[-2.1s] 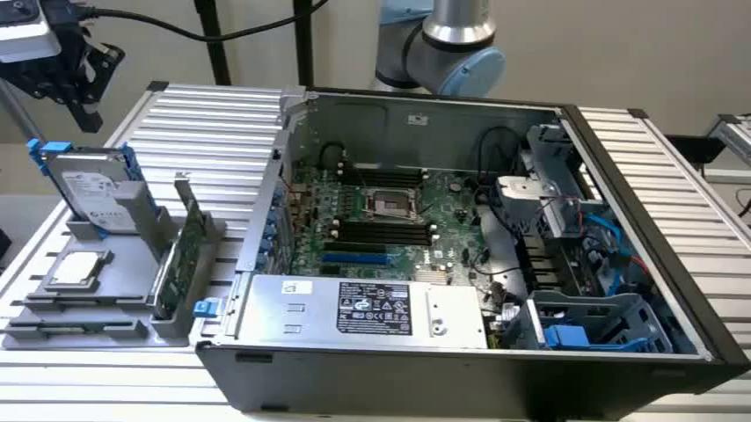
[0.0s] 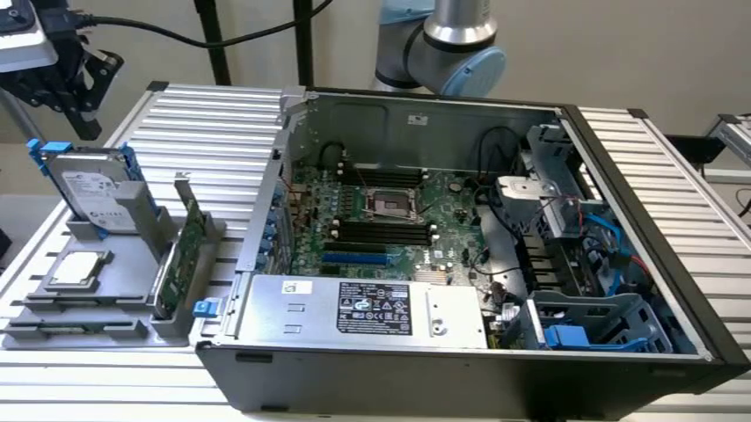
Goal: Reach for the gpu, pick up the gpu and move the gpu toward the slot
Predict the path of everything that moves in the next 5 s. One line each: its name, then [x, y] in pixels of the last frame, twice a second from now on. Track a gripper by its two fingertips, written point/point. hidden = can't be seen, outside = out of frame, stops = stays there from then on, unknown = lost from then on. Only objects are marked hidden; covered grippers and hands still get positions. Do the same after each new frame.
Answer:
black two-finger gripper: [88, 137]/[95, 135] [96, 149]/[103, 147] [104, 161]/[112, 158] [113, 172]/[120, 170] [122, 182]/[129, 180] [132, 189]/[139, 187] [143, 196]/[150, 193] [143, 196]/[150, 193] [143, 196]/[150, 193] [136, 195]/[157, 194] [128, 195]/[163, 195]

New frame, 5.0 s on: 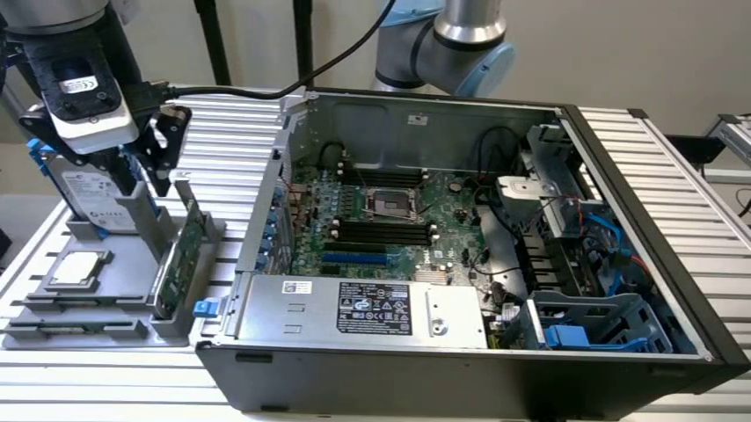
black two-finger gripper: [128, 195]/[163, 195] [126, 197]/[166, 198] [127, 203]/[167, 204] [128, 209]/[167, 210] [132, 216]/[170, 216] [136, 223]/[173, 223] [140, 230]/[176, 229] [143, 237]/[179, 236] [145, 242]/[180, 241] [148, 247]/[182, 246] [150, 252]/[184, 251]

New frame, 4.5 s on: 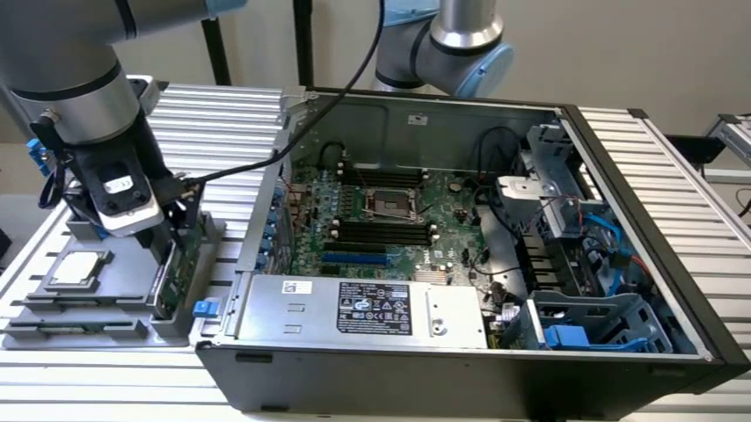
black two-finger gripper: [148, 247]/[182, 246] [150, 252]/[184, 251] [152, 256]/[186, 255] [153, 257]/[187, 256] [154, 258]/[187, 257] [155, 259]/[188, 258] [156, 260]/[189, 259] [160, 262]/[184, 260] stops

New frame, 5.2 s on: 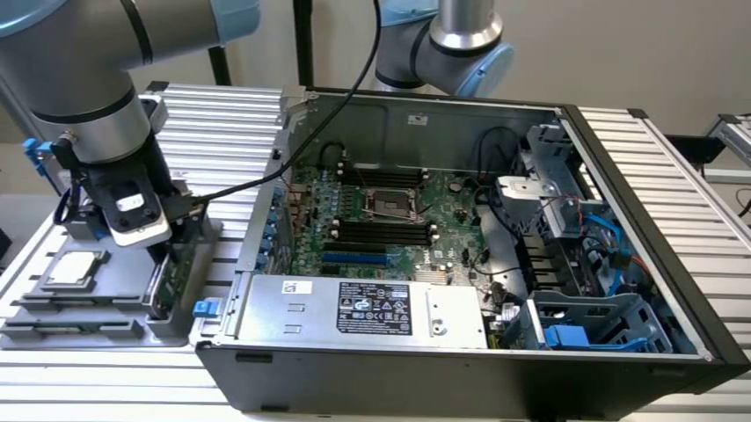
green graphics card: [175, 258] [171, 257] [165, 250] [160, 239] [157, 228] [155, 217] [158, 205] [170, 192] [182, 178] [195, 163] [215, 152]
black two-finger gripper: [160, 263]/[177, 261] [155, 258]/[173, 256] [149, 249]/[168, 247] [142, 237]/[162, 236] [141, 223]/[161, 222] [139, 209]/[160, 209] [143, 193]/[165, 194] [155, 176]/[177, 177] [167, 158]/[189, 160] [181, 141]/[203, 143] [202, 129]/[226, 132]

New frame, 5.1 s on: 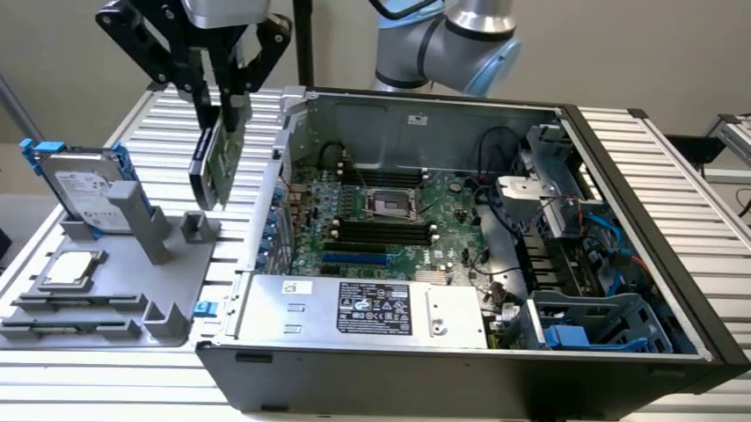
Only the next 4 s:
green graphics card: [219, 150] [245, 148] [269, 149] [294, 152] [321, 157] [346, 162] [371, 164] [391, 163] [402, 163]
black two-finger gripper: [207, 128]/[231, 131] [233, 128]/[258, 130] [260, 129]/[284, 132] [287, 132]/[309, 135] [313, 139]/[335, 142] [338, 143]/[359, 146] [363, 147]/[383, 149] [383, 146]/[402, 148] [395, 145]/[414, 148]

